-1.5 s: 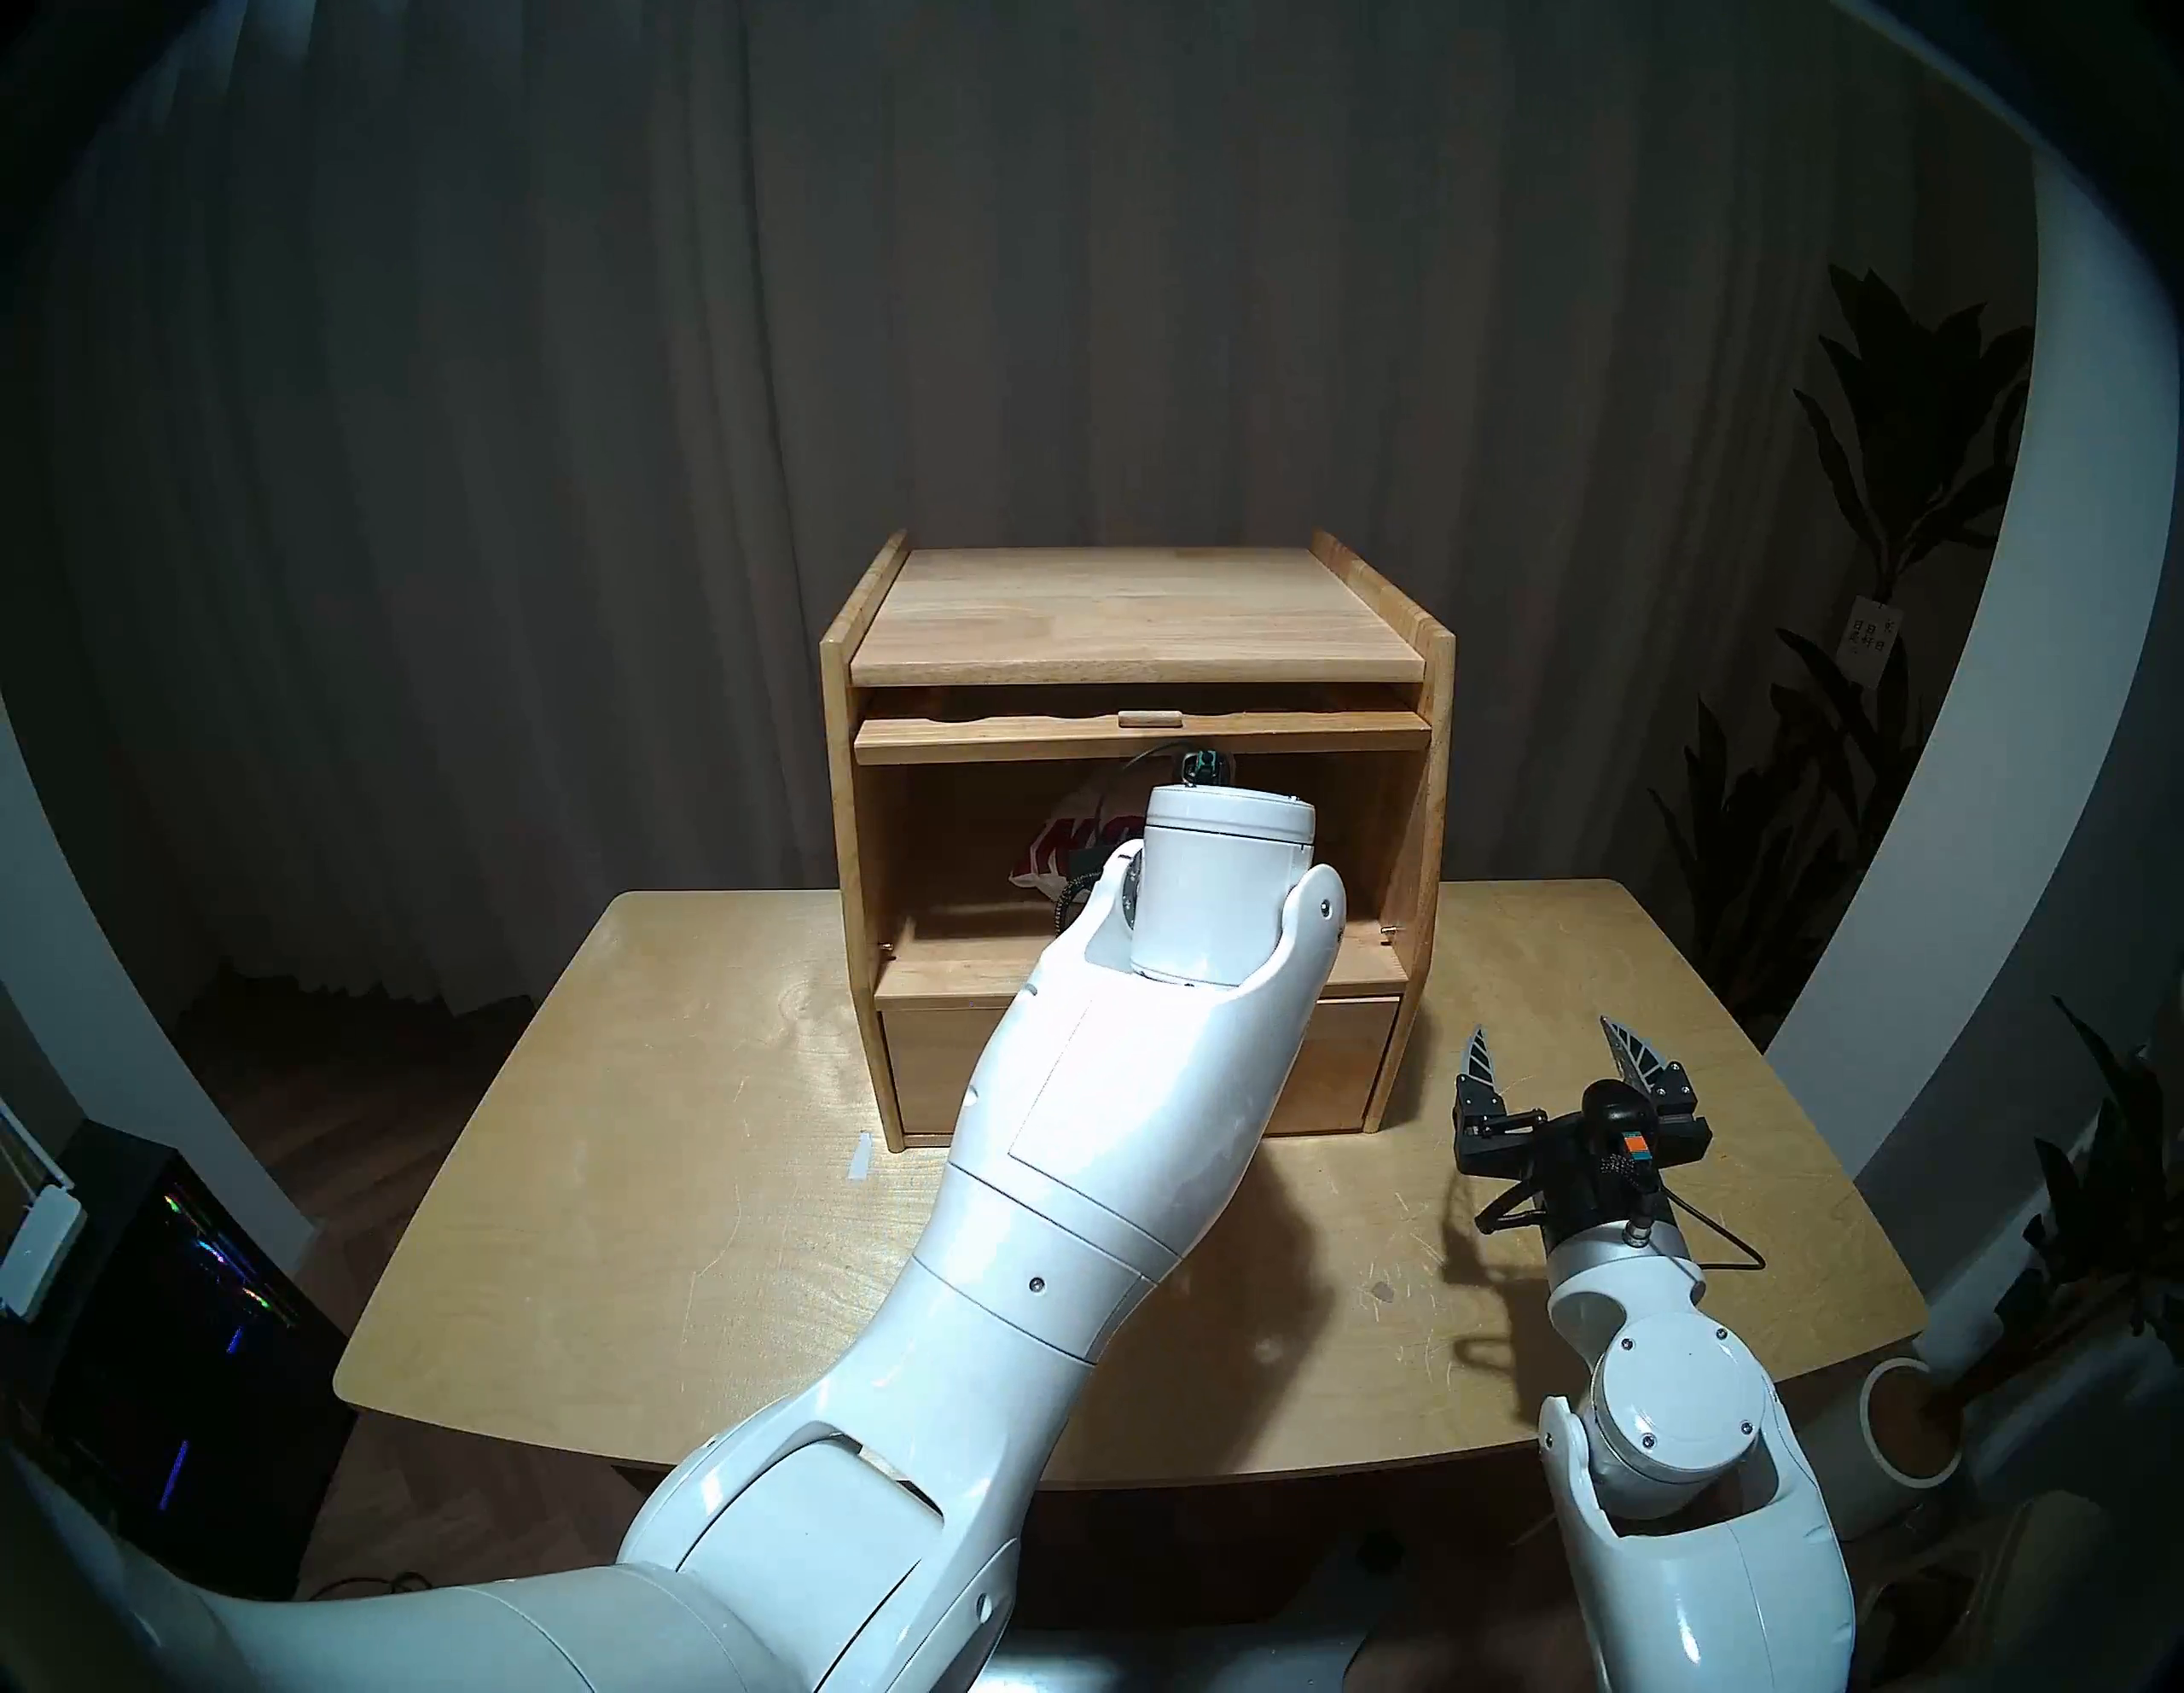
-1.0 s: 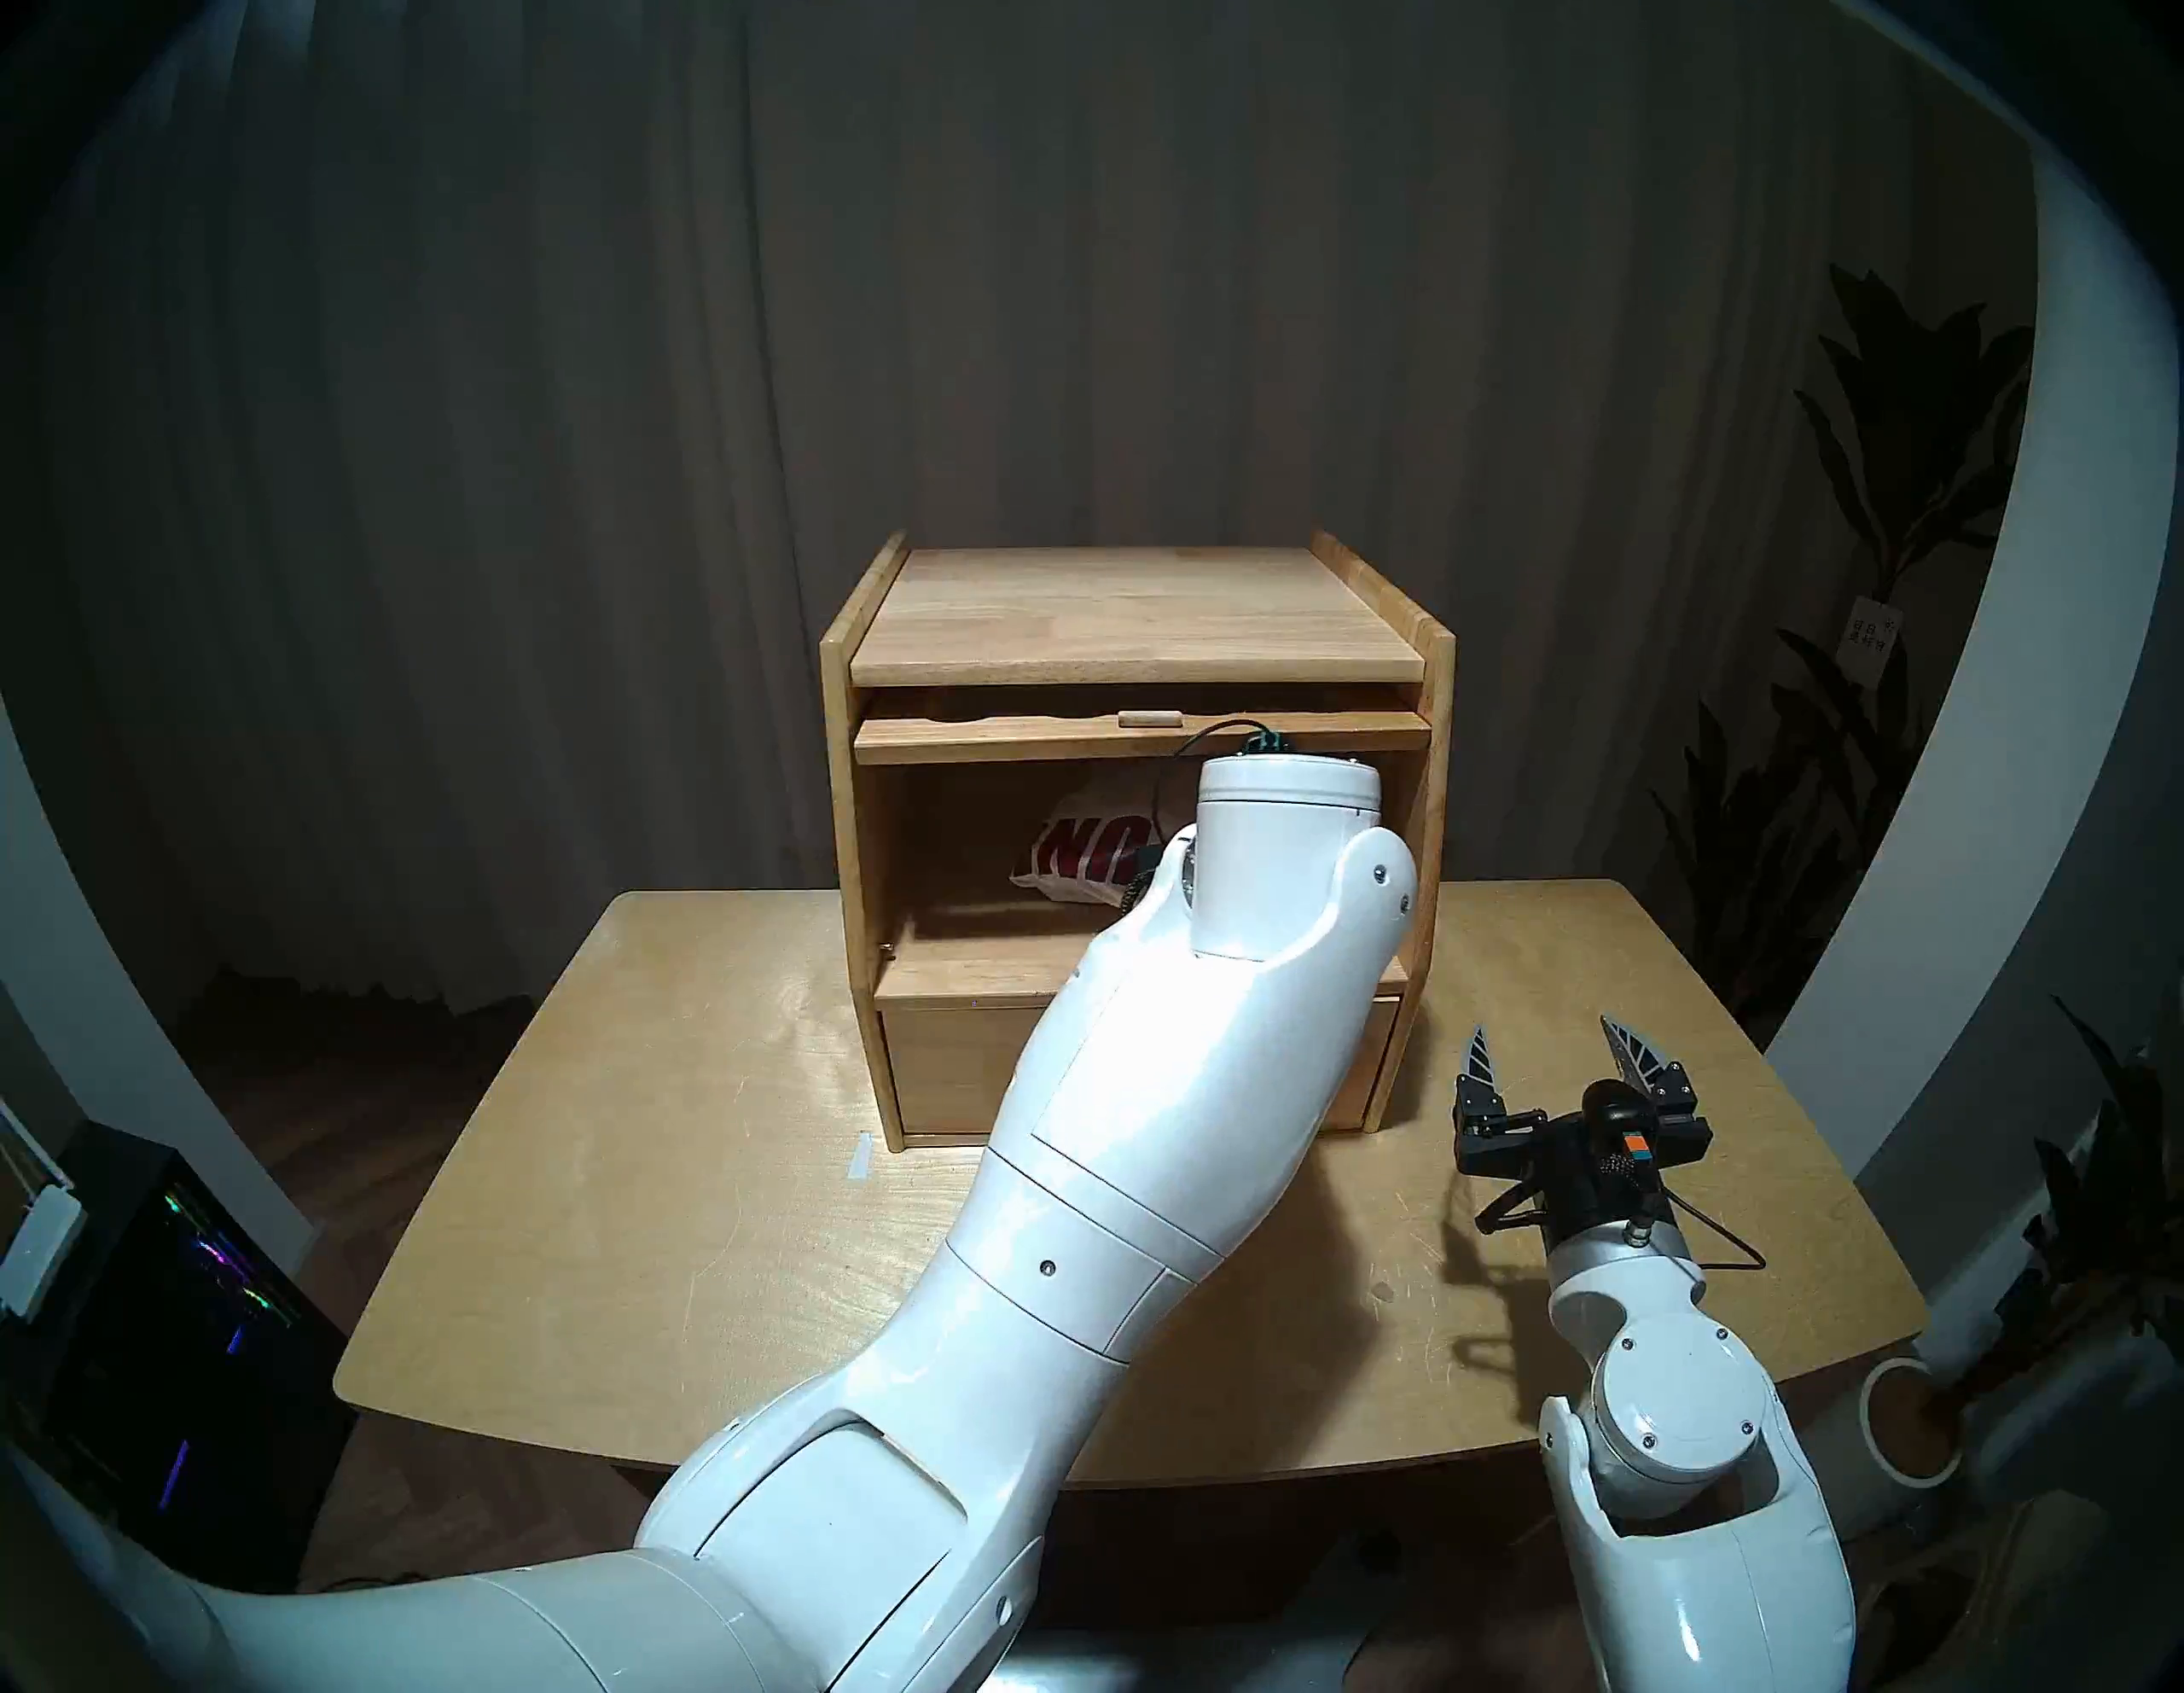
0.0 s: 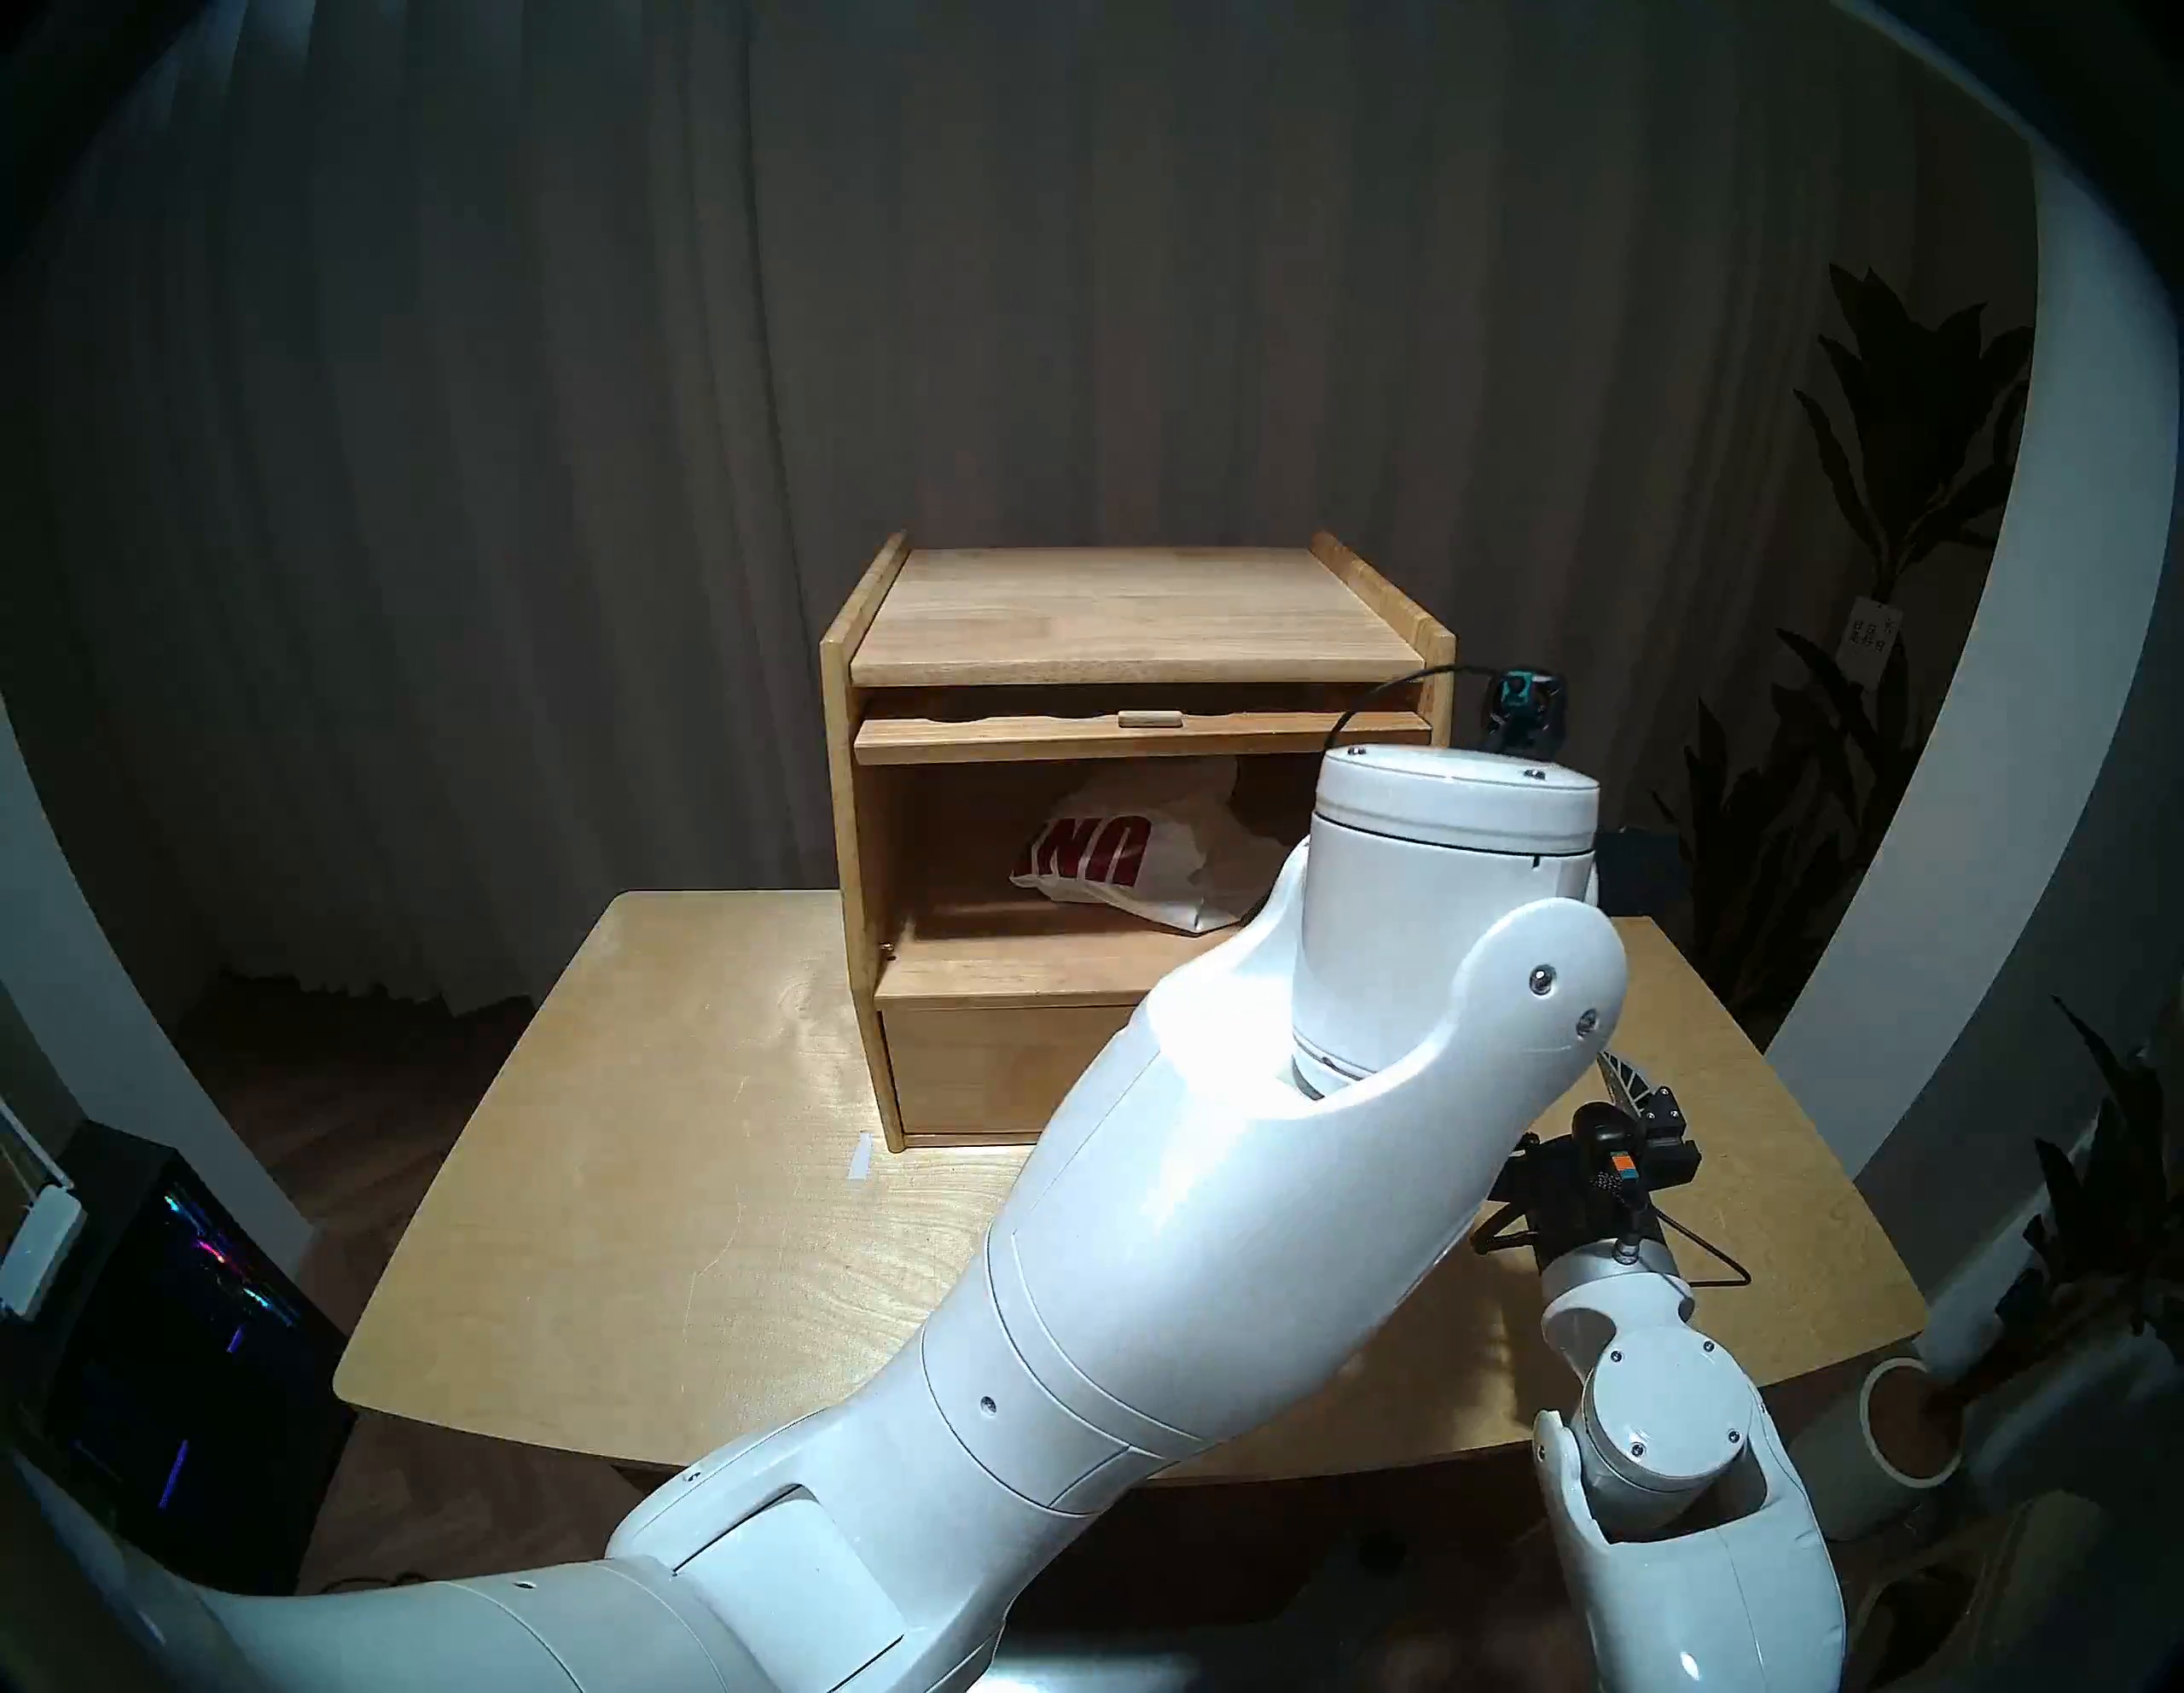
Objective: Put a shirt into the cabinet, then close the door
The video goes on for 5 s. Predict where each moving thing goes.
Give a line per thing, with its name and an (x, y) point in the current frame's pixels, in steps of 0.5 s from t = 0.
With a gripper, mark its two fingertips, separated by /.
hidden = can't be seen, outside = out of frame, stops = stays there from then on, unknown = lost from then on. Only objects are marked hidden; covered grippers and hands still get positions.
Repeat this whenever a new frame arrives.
robot's left gripper: (1457, 827)/(1601, 852) (1611, 630)/(1801, 643) (1213, 339)/(1403, 283) (783, 407)/(937, 333) (576, 565)/(709, 490) (518, 648)/(644, 575) (517, 683)/(640, 613) (523, 679)/(644, 613) (530, 673)/(650, 610) (542, 671)/(661, 614) (550, 676)/(670, 624)
robot's right gripper: (1587, 1046)/(1474, 1052) (1584, 1054)/(1472, 1061) (1585, 1046)/(1472, 1052) (1562, 926)/(1440, 942) (1496, 882)/(1384, 941) (1420, 808)/(1331, 904) (1465, 800)/(1382, 901) (1492, 807)/(1421, 910) (1425, 766)/(1377, 874) (1369, 737)/(1335, 847) (1280, 738)/(1260, 841)

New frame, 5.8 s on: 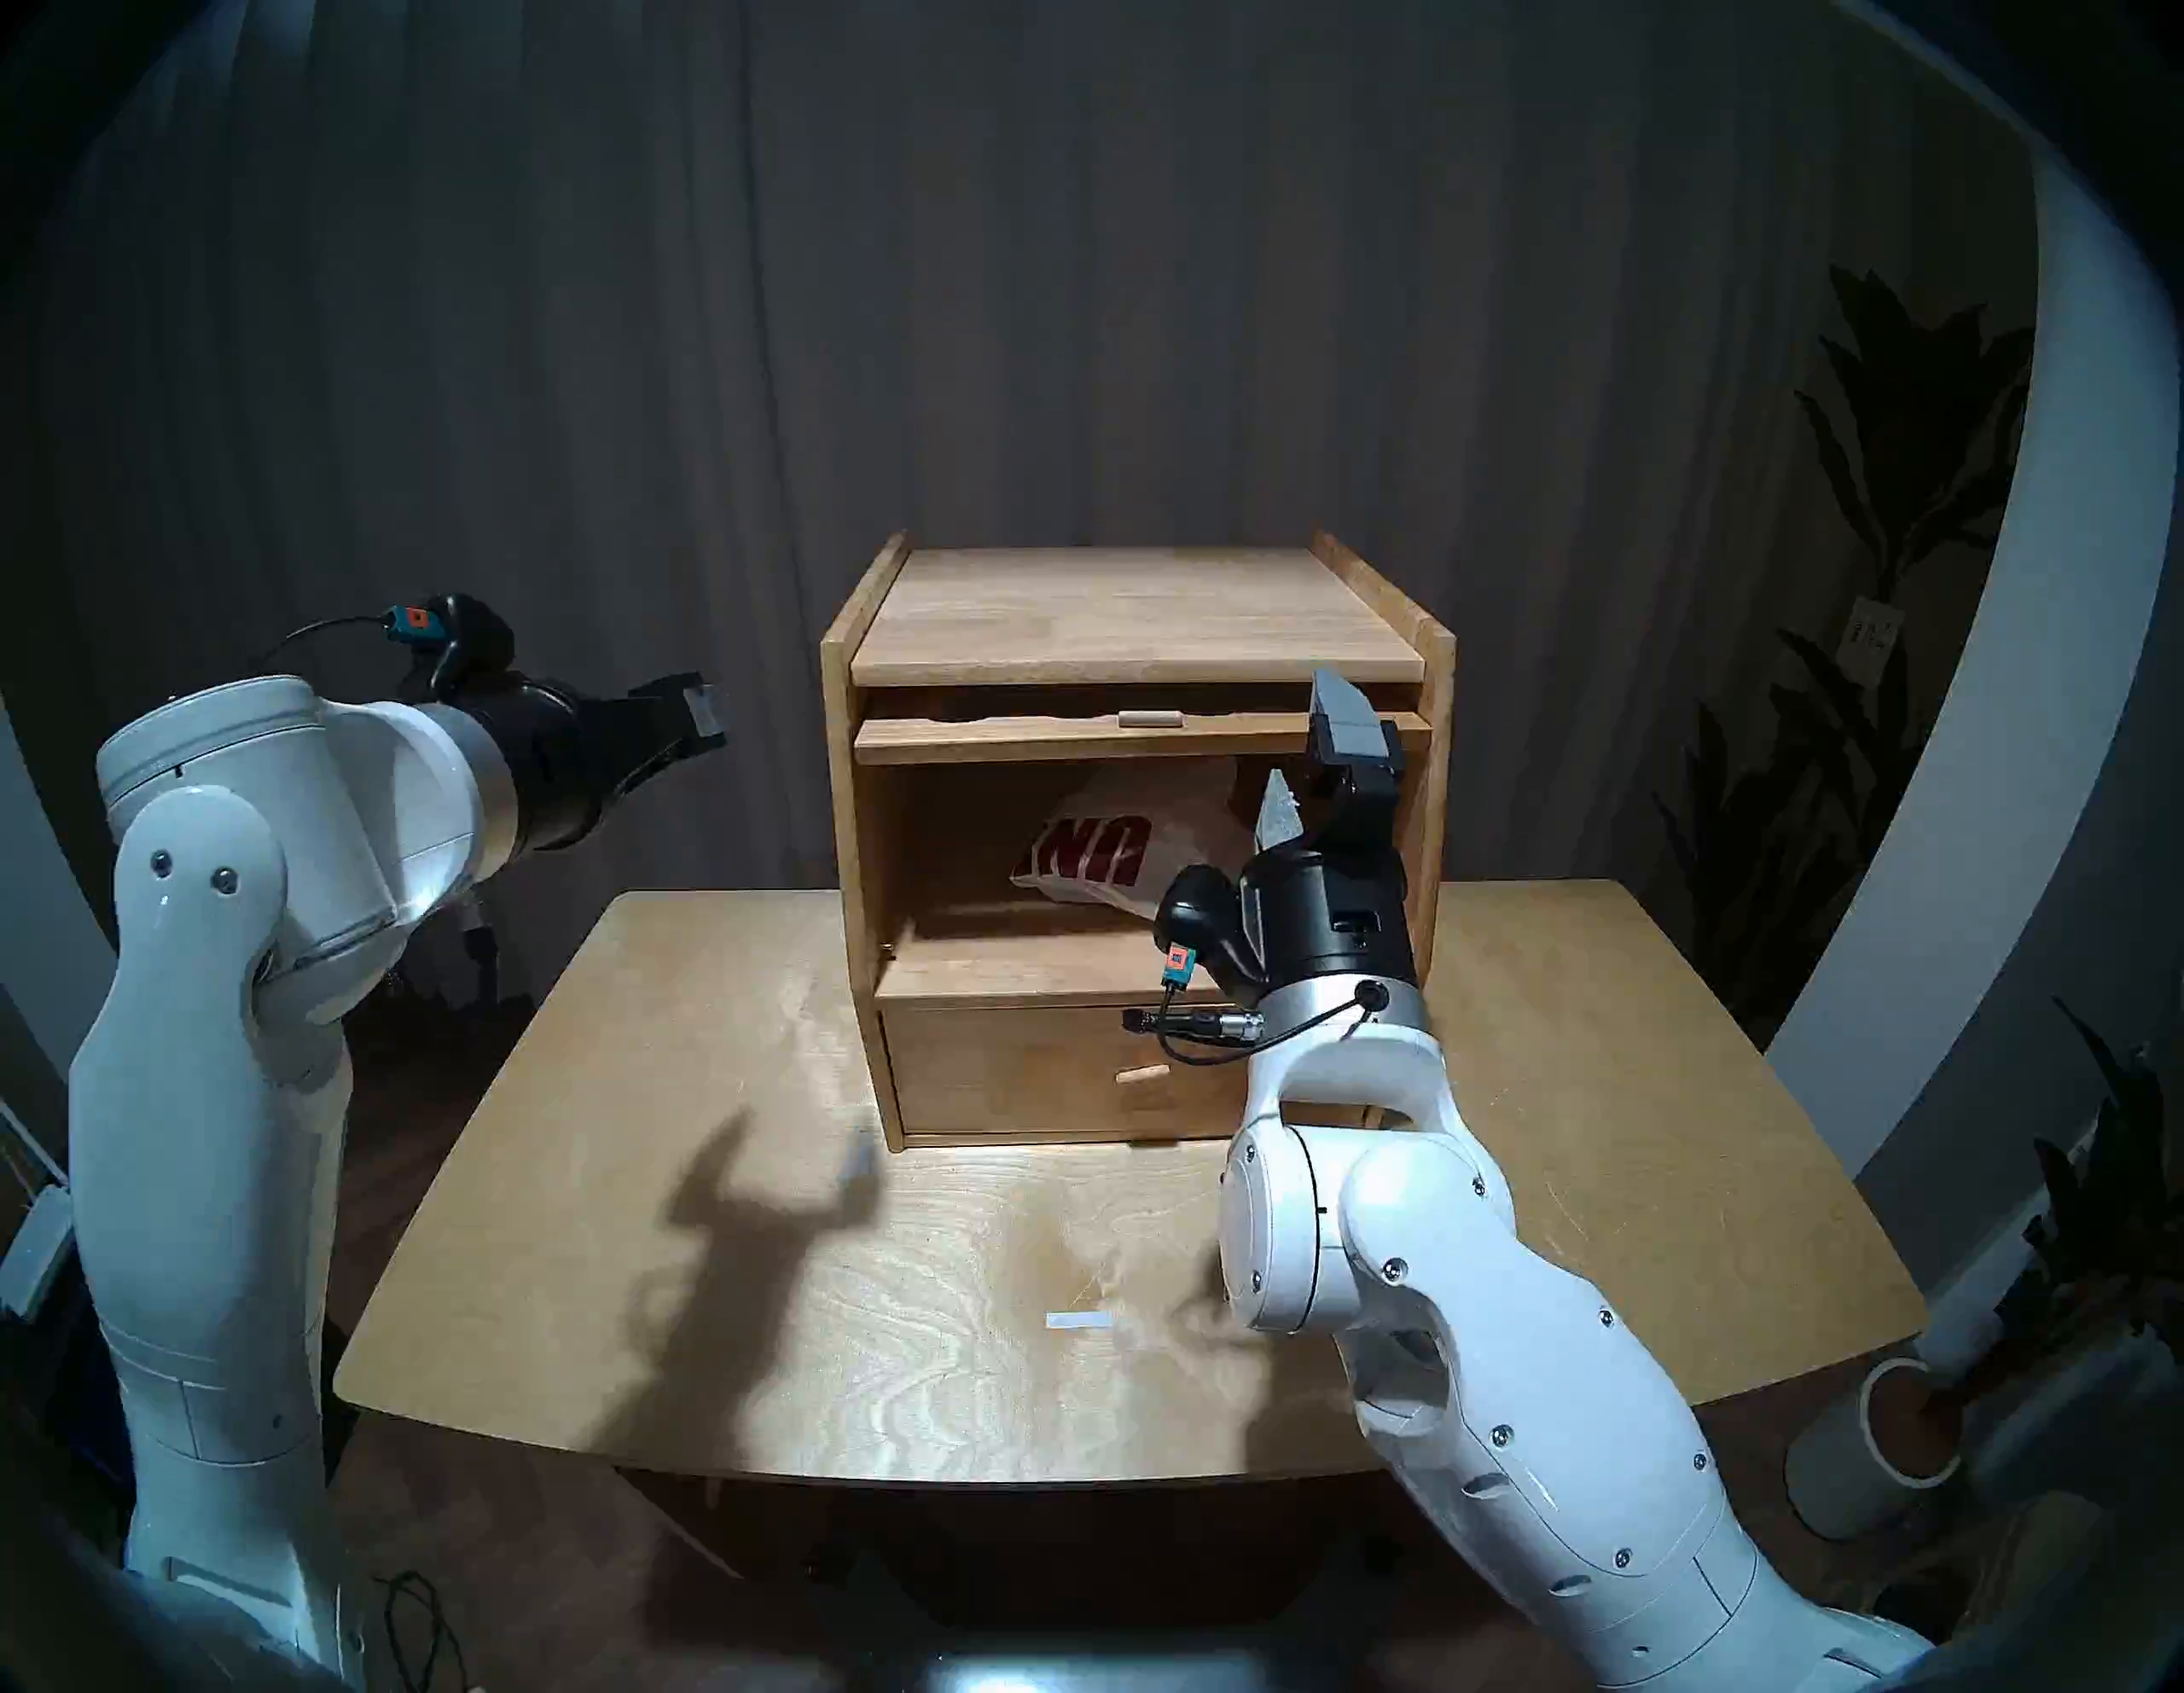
robot's left gripper: (604, 750)/(717, 712) (490, 761)/(614, 732) (432, 825)/(562, 795) (416, 875)/(544, 842) stops
robot's right gripper: (1324, 674)/(1280, 769) (1332, 692)/(1281, 781) (1313, 689)/(1269, 774) (1219, 673)/(1174, 758) (1277, 697)/(1213, 784) (1253, 685)/(1209, 784) (1247, 713)/(1225, 815) (1232, 686)/(1220, 790) (1223, 696)/(1219, 715) stops

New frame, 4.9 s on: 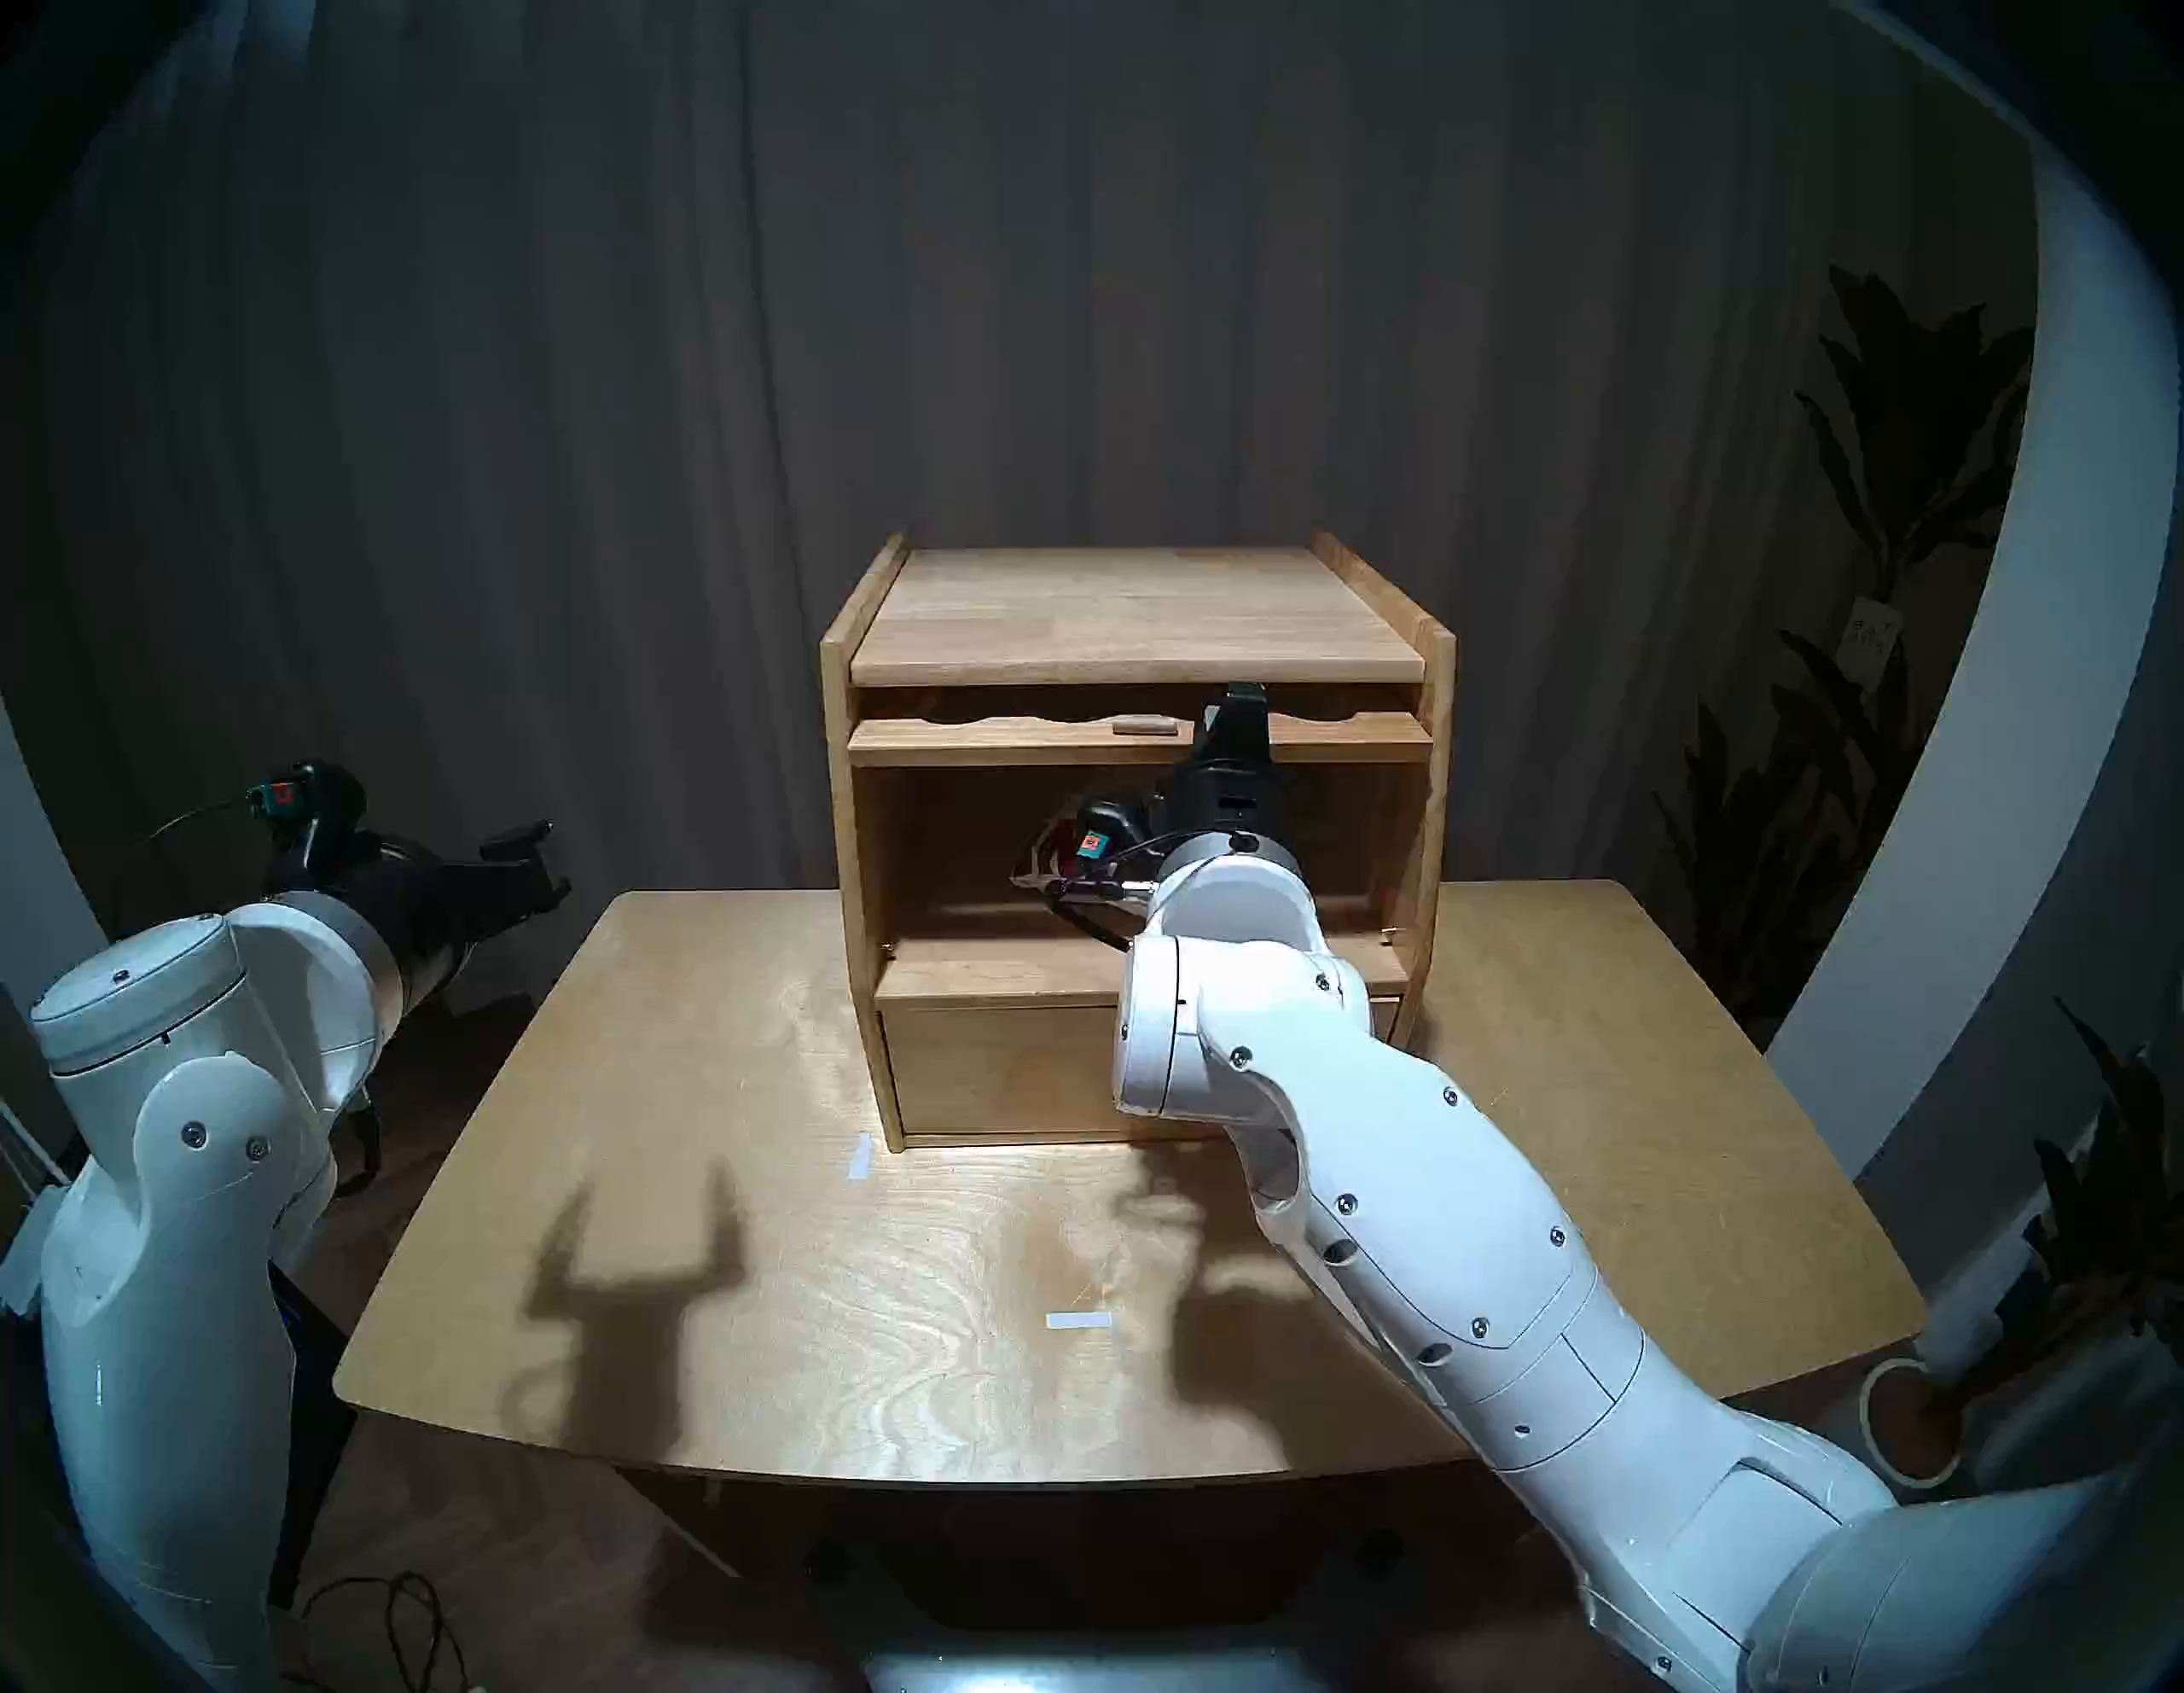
cabinet door with ribbed glass: (1136, 700) (1140, 706) (1140, 717) (1143, 727) (1143, 741) (1143, 748) (1149, 761) (1158, 777) (1145, 771) (1125, 775) (1137, 795)
robot's right gripper: (1220, 704)/(1216, 720) (1222, 719)/(1219, 733) (1226, 734)/(1224, 747) (1227, 745)/(1225, 759) (1221, 768)/(1219, 782) (1197, 788)/(1195, 800) (1199, 806)/(1198, 818) (1242, 834)/(1241, 844) (1207, 824)/(1207, 833) (1166, 833)/(1166, 843) (1188, 867)/(1188, 874)

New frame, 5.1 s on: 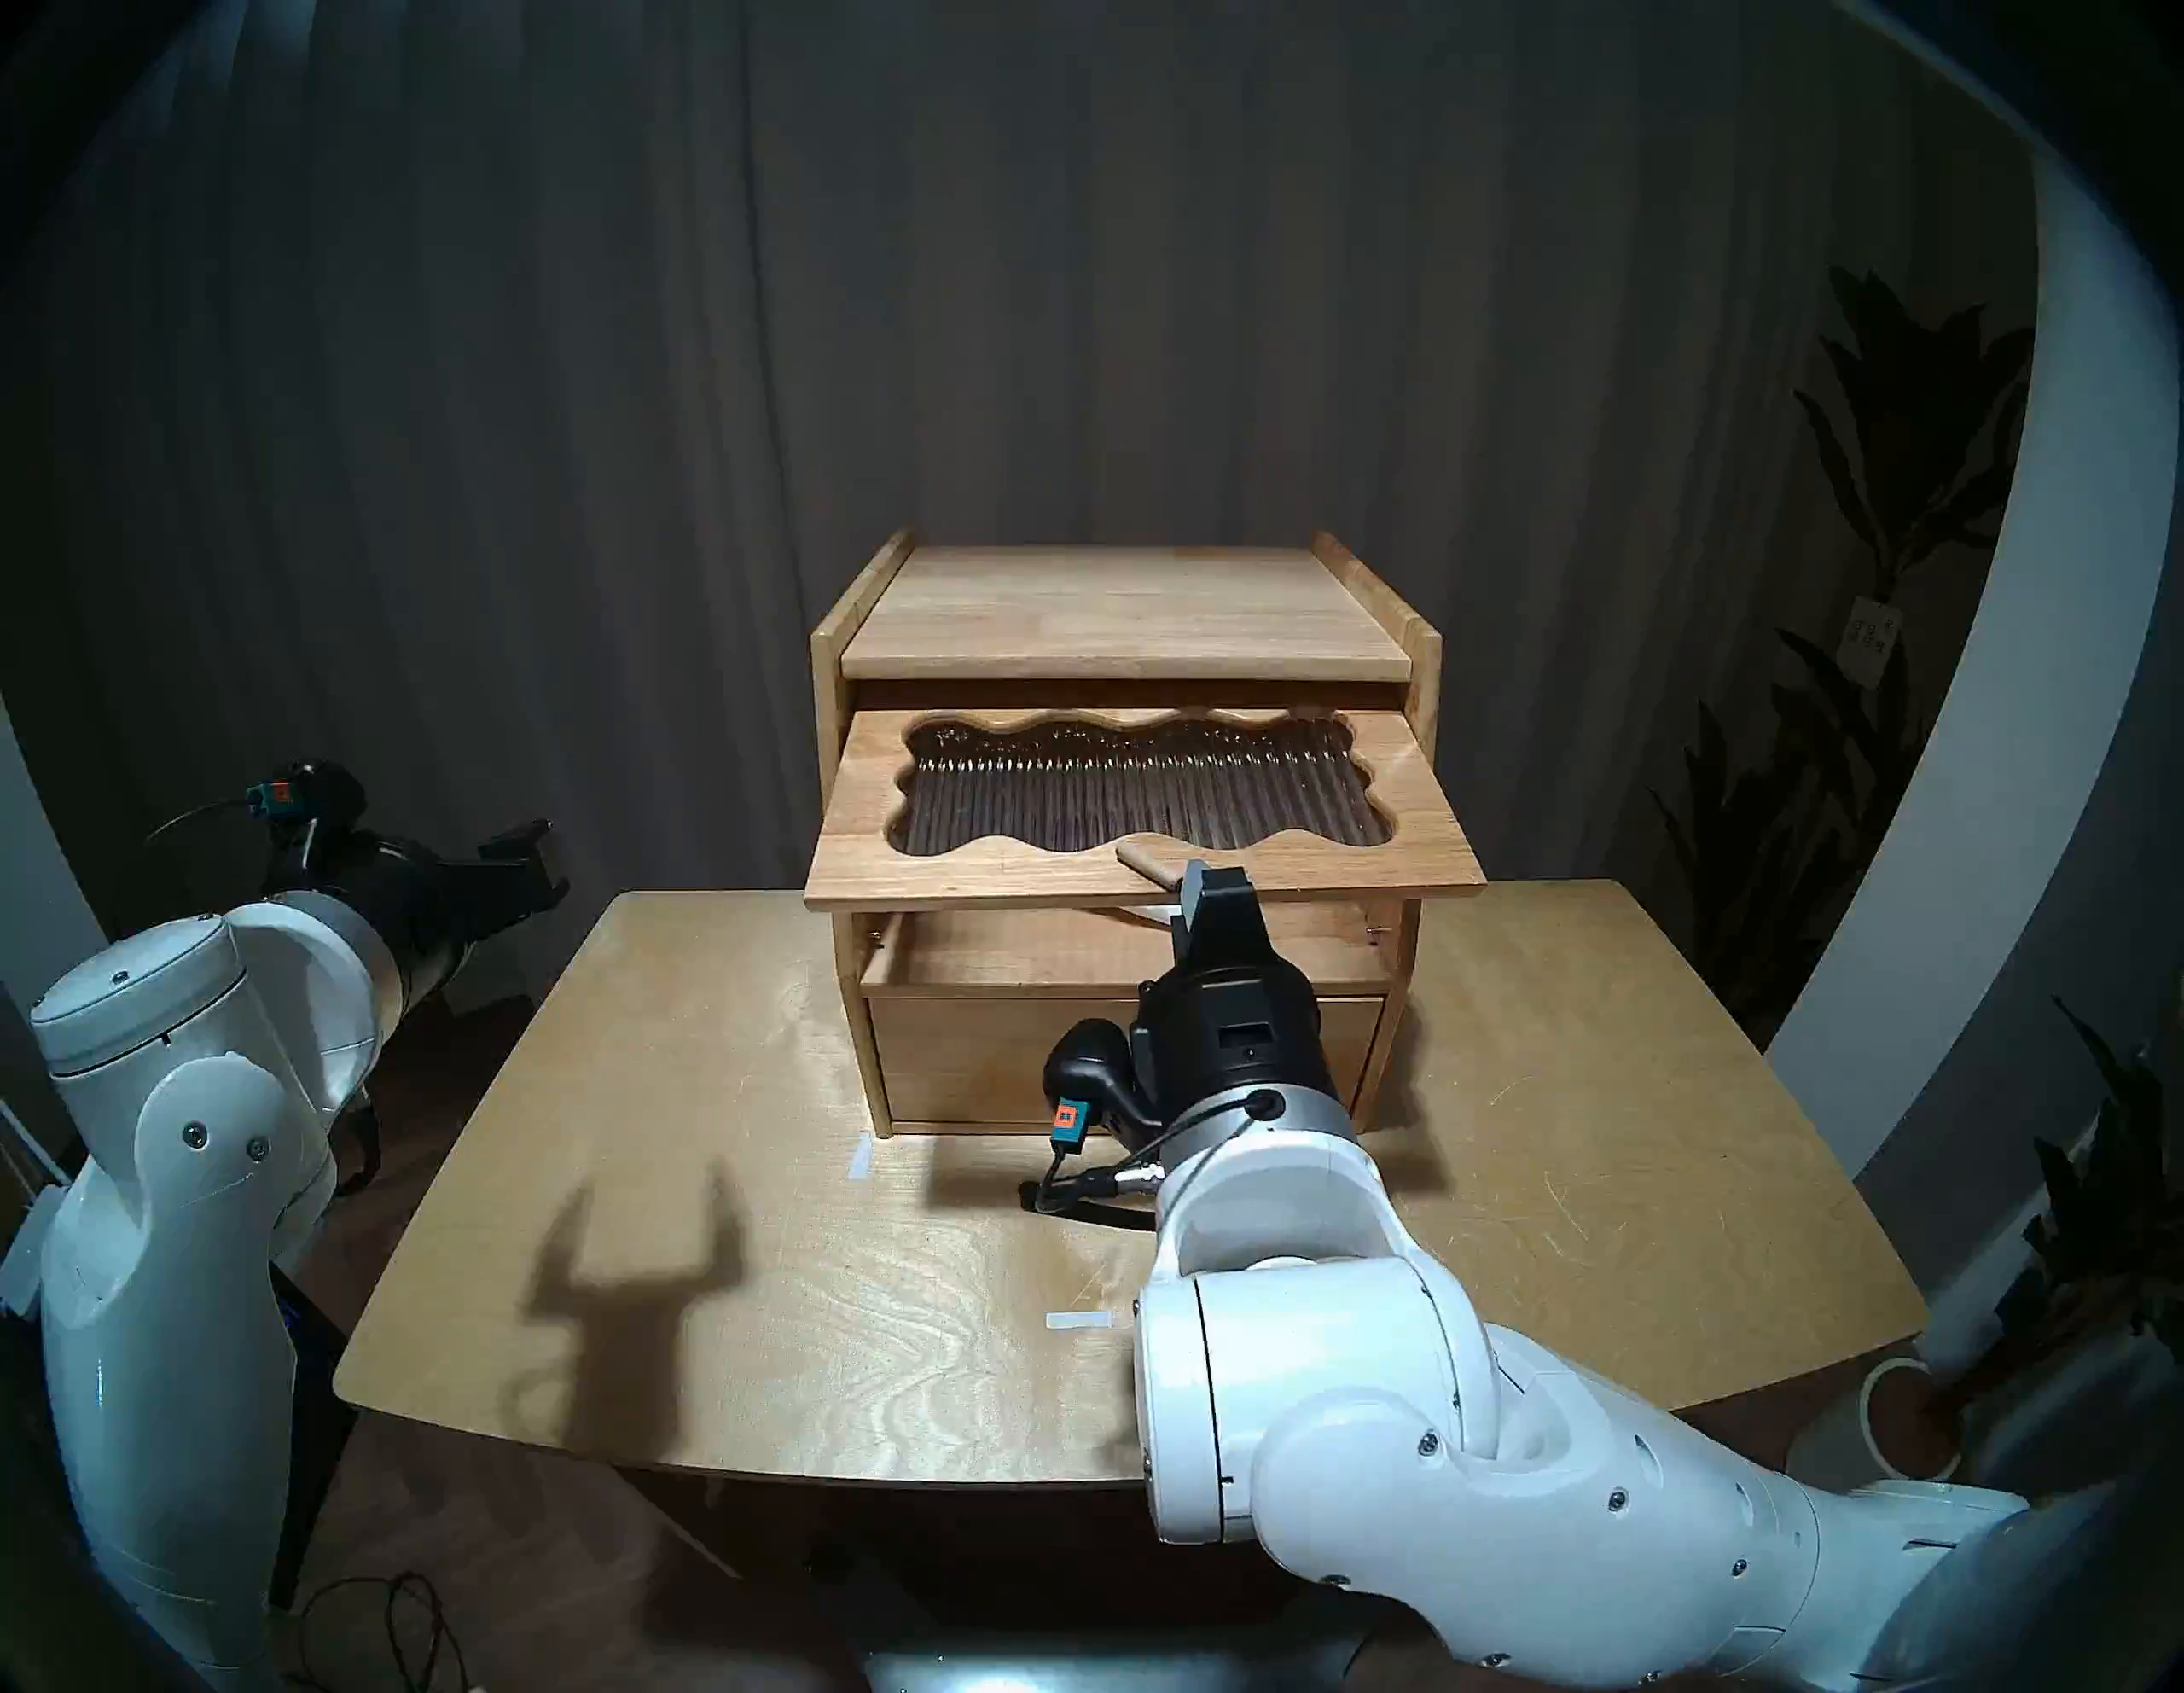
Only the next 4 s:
robot's right gripper: (1199, 876)/(1199, 882) (1191, 933)/(1191, 938) (1181, 896)/(1181, 900) (1450, 549)/(1449, 553) (1622, 521)/(1620, 525) (1636, 663)/(1632, 680) (1699, 644)/(1663, 756) (1780, 793)/(1764, 895) (1947, 794)/(1958, 893)

